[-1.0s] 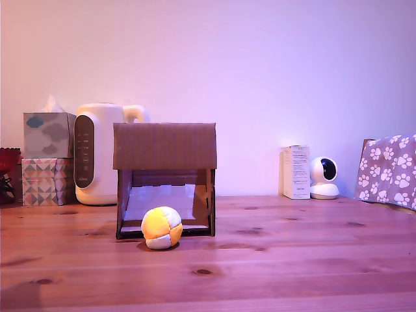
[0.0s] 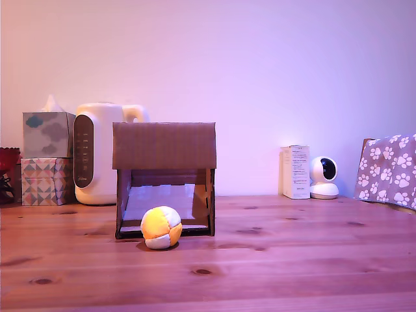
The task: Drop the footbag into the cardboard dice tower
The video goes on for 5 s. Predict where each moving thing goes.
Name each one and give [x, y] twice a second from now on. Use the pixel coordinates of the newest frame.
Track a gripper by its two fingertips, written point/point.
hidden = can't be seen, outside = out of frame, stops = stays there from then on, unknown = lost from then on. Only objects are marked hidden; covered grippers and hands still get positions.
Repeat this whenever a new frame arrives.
yellow and white footbag: [161, 228] [161, 228] [161, 228] [161, 228] [161, 228] [161, 228] [161, 228] [163, 213] [167, 141] [168, 67] [166, 75]
gripper: outside [8, 39]/[8, 39] [96, 112]/[96, 112] [110, 169]/[129, 157] [114, 199]/[157, 189] [143, 218]/[185, 214] [153, 239]/[187, 239] [167, 231]/[177, 230] [172, 158]/[181, 156] [171, 64]/[179, 60] [174, 84]/[181, 82]

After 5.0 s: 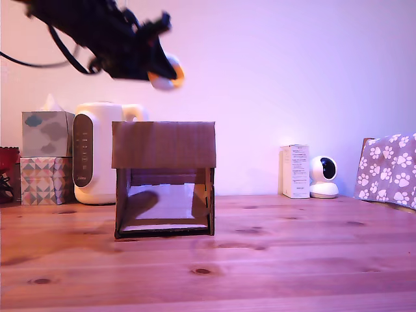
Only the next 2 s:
yellow and white footbag: [166, 72] [172, 104] [168, 227] stops
gripper: [172, 80]/[179, 77] [177, 110]/[184, 108] [166, 96]/[188, 88] [178, 88]/[179, 87] [136, 73]/[137, 73]

